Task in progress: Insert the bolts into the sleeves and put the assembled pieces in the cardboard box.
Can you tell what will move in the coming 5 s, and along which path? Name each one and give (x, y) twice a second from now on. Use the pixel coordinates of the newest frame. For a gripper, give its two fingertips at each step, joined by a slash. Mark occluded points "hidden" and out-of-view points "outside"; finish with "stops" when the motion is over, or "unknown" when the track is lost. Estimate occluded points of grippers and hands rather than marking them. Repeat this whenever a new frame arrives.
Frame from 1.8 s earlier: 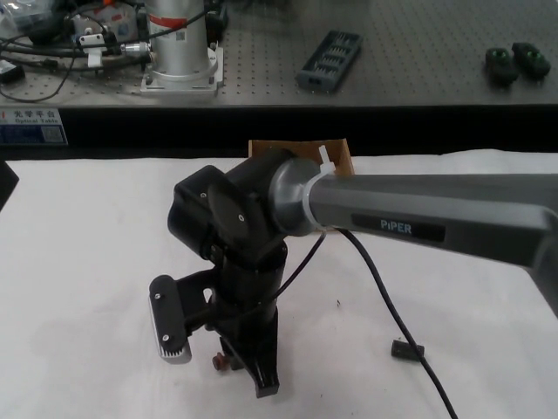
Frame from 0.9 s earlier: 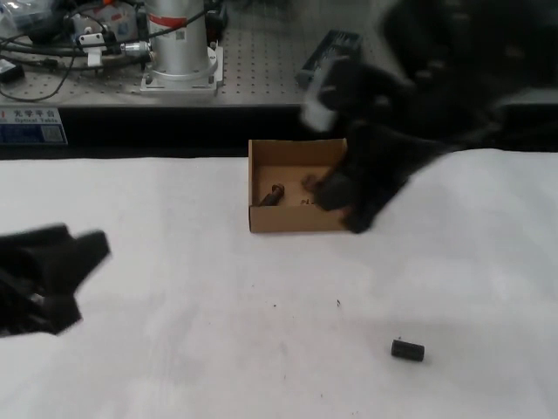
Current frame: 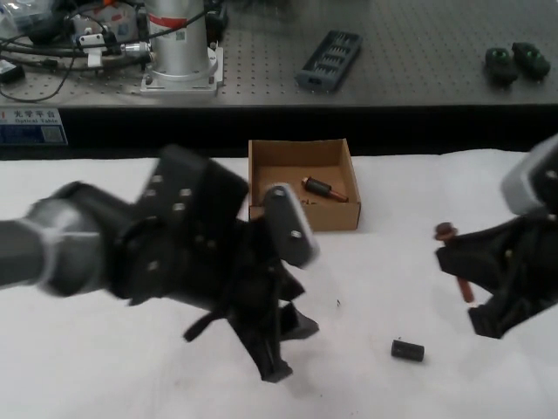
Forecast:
copper bolt: (456, 263) (475, 283) (490, 272) (502, 270) (514, 270) (519, 270) (523, 269) (528, 267) (533, 264) (538, 262) (540, 261)
black sleeve: (407, 351) (407, 351) (407, 351) hidden hidden hidden (419, 359) (414, 357) stops
robot's left gripper: (290, 319)/(301, 347) (342, 328)/(343, 360) (375, 333)/(375, 362) (403, 379)/(402, 407) (425, 355)/(428, 384) (432, 359)/(441, 388) (430, 351)/(444, 378) (414, 357)/(429, 383) (430, 336)/(447, 362) (410, 337)/(428, 363) (416, 344)/(438, 369)
robot's right gripper: (456, 251)/(460, 247) (470, 276)/(474, 273) (493, 258)/(498, 255) (519, 247)/(524, 245) (517, 260)/(521, 258) (517, 261)/(521, 258) (520, 260)/(525, 258) (529, 258)/(534, 256) (531, 255)/(536, 252) (537, 253)/(543, 251) (537, 253)/(543, 251)

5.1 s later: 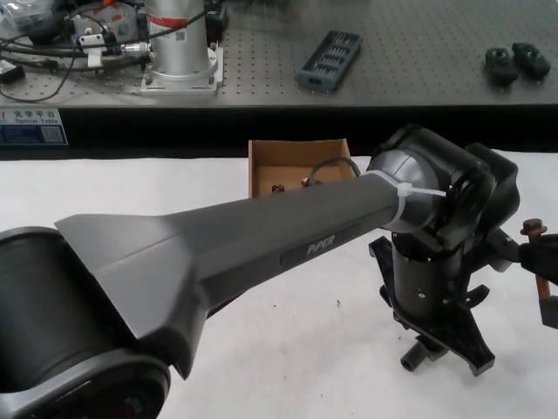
copper bolt: (540, 261) (540, 261) (540, 263) (540, 263) (540, 263) (540, 263) (552, 246) hidden (439, 180) (373, 182) (374, 212)
black sleeve: (415, 356) (415, 356) (415, 356) (415, 356) (414, 356) (417, 360) (422, 355) (389, 319) (371, 279) (357, 295) (357, 301)
robot's left gripper: (415, 345)/(437, 370) (408, 356)/(431, 380) (412, 367)/(434, 389) (405, 375)/(422, 392) (405, 375)/(424, 391) (418, 380)/(431, 391) (412, 377)/(425, 388) (404, 320)/(419, 329) (359, 311)/(374, 317) (348, 325)/(362, 334) (347, 326)/(361, 338)
robot's right gripper: (537, 253)/(543, 251) (537, 253)/(543, 251) (537, 255)/(543, 253) (537, 255)/(543, 253) (537, 255)/(543, 253) (537, 255)/(543, 253) (546, 248)/(551, 246) outside (414, 163)/(416, 163) (372, 178)/(374, 178) (372, 200)/(374, 200)

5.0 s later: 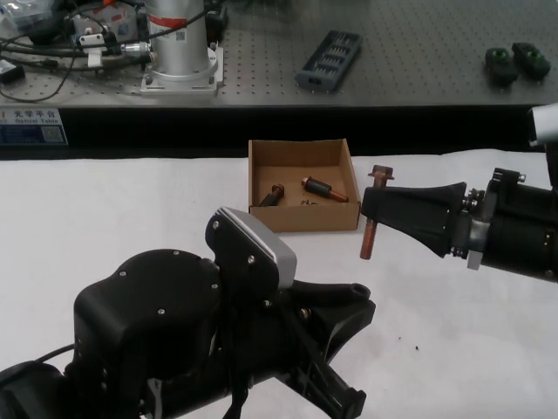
copper bolt: (374, 212) (373, 219) (373, 224) (375, 227) (377, 229) (372, 237) (363, 251) (353, 264) (347, 269) stops
black sleeve: (357, 301) (360, 293) (361, 288) (361, 288) (362, 287) (358, 300) (353, 320) (347, 341) (344, 334) (346, 330) (345, 321)
robot's left gripper: (347, 326)/(361, 338) (348, 315)/(362, 327) (351, 308)/(365, 320) (351, 305)/(365, 317) (355, 310)/(368, 321) (337, 333)/(350, 344) (345, 345)/(357, 357) (339, 370)/(350, 383) (337, 360)/(349, 373) (338, 357)/(350, 368) (338, 347)/(350, 358)
robot's right gripper: (372, 200)/(374, 200) (371, 205)/(373, 205) (371, 212)/(372, 212) (375, 213)/(376, 213) (376, 213)/(377, 213) (374, 233)/(375, 232) (350, 251)/(352, 250) (348, 251)/(350, 250) (338, 260)/(340, 259) stops

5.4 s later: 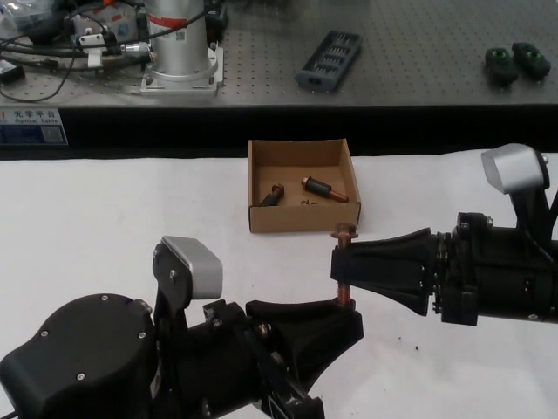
copper bolt: (344, 272) (340, 283) (316, 281) (305, 194) (298, 168) (288, 175) (293, 193) (299, 197) stops
black sleeve: (345, 316) (341, 307) (318, 270) (306, 185) (300, 161) (291, 168) (295, 189) (302, 196) stops
robot's left gripper: (336, 341)/(348, 350) (335, 334)/(346, 341) (314, 311)/(325, 316) (297, 188)/(307, 193) (306, 174)/(315, 179) (276, 181)/(290, 192) (279, 186)/(299, 197) (224, 176)/(241, 185) (164, 265)/(186, 277) (161, 367)/(161, 368) (161, 384)/(162, 385)
robot's right gripper: (339, 263)/(340, 261) (348, 268)/(349, 267) (366, 264)/(369, 261) (375, 317)/(380, 314) outside outside (429, 406)/(434, 401) (417, 280)/(424, 277) (382, 243)/(385, 242) (377, 312)/(380, 310) (402, 325)/(405, 323)

